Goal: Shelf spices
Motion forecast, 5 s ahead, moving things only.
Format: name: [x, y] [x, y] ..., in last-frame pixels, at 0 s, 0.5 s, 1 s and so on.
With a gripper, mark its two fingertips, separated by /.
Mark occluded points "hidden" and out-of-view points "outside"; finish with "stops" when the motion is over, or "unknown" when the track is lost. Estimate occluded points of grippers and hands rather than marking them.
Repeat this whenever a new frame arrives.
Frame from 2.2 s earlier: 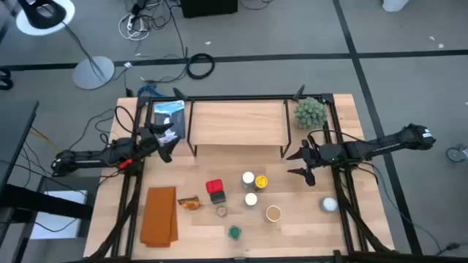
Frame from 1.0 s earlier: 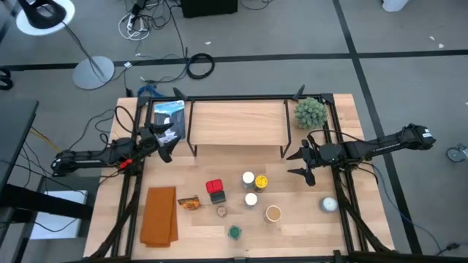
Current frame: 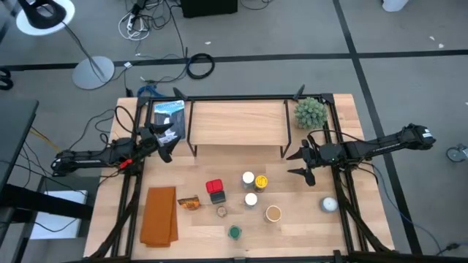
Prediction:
robot's right gripper: [287, 171]/[286, 159] [287, 171]/[286, 159] [287, 171]/[286, 159] [287, 171]/[286, 159] [287, 171]/[286, 159] [285, 169]/[285, 158] [285, 168]/[284, 158] [285, 167]/[284, 158] [287, 176]/[285, 167] [278, 179]/[276, 170] [253, 176]/[253, 165]

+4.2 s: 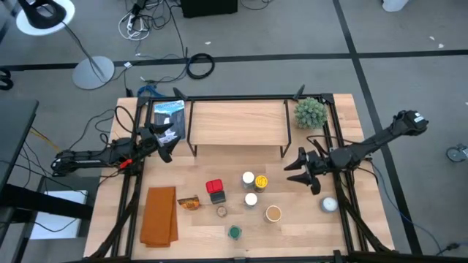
white-lidded spice jar: [248, 180] [248, 180] [248, 180] hidden hidden hidden hidden hidden hidden [266, 112] [271, 118]
robot's right gripper: [286, 179]/[283, 170] [269, 181]/[267, 170] [247, 173]/[246, 161] [244, 180]/[241, 164] [249, 186]/[243, 171] [249, 186]/[244, 174] [249, 184]/[245, 175] [244, 179]/[241, 169] [253, 155]/[252, 145] [260, 125]/[262, 115] [272, 120]/[275, 111]

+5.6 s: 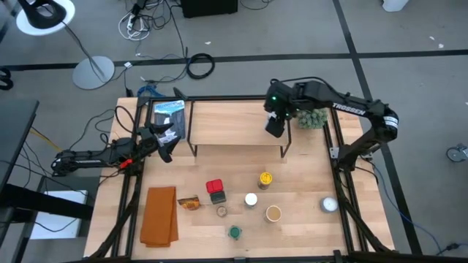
white-lidded spice jar: [271, 120] [271, 116] [271, 117] [271, 118] [271, 118] [271, 118] [270, 118] [264, 123] [255, 122] stops
robot's right gripper: [270, 125]/[275, 116] [266, 120]/[271, 111] [266, 115]/[271, 105] [278, 107]/[282, 100] [294, 125]/[294, 125] [287, 116]/[288, 116] [277, 116]/[277, 116] [270, 127]/[270, 127] [259, 129]/[259, 129] [265, 133]/[265, 133] [269, 129]/[270, 125]

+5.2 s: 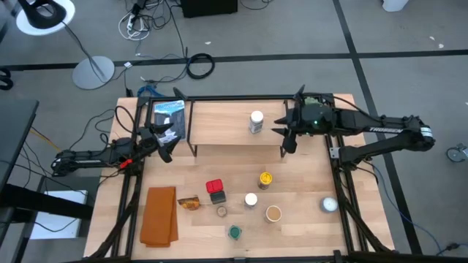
white-lidded spice jar: [255, 122] [255, 122] [255, 122] [255, 122] [255, 121] [256, 117] [259, 113] [261, 109] stops
robot's right gripper: [272, 130]/[274, 123] [268, 129]/[271, 112] [259, 127]/[257, 109] [258, 127]/[255, 113] [259, 125]/[257, 116] [261, 120]/[260, 110] [265, 110]/[267, 101] [264, 112]/[266, 102] [264, 111]/[266, 99] [276, 110]/[278, 97] [287, 143]/[289, 130]

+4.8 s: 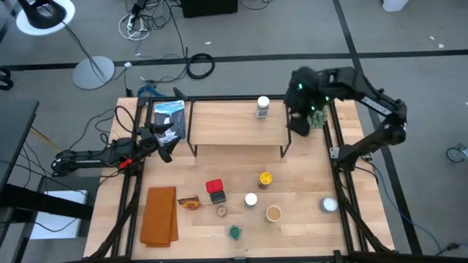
white-lidded spice jar: [251, 201] [251, 201] [251, 201] [251, 201] hidden hidden hidden hidden [254, 161] [259, 149] [264, 136]
robot's right gripper: [287, 128]/[289, 116] [271, 176]/[269, 163] [250, 199]/[249, 185] [248, 206]/[248, 192] [247, 205]/[251, 191] [250, 203]/[254, 189] [252, 202]/[255, 191] [256, 199]/[256, 188] [255, 164]/[255, 153] [259, 136]/[260, 126] [269, 133]/[269, 123]

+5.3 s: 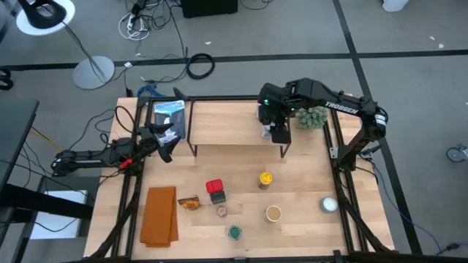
robot's right gripper: [270, 133]/[269, 123] [268, 132]/[266, 122] [265, 130]/[264, 120] [264, 129]/[263, 118] [263, 130]/[262, 119] [262, 130]/[261, 119] [264, 128]/[263, 117] [264, 127]/[263, 114] [264, 129]/[263, 112] [263, 125]/[262, 107] [273, 133]/[273, 116]

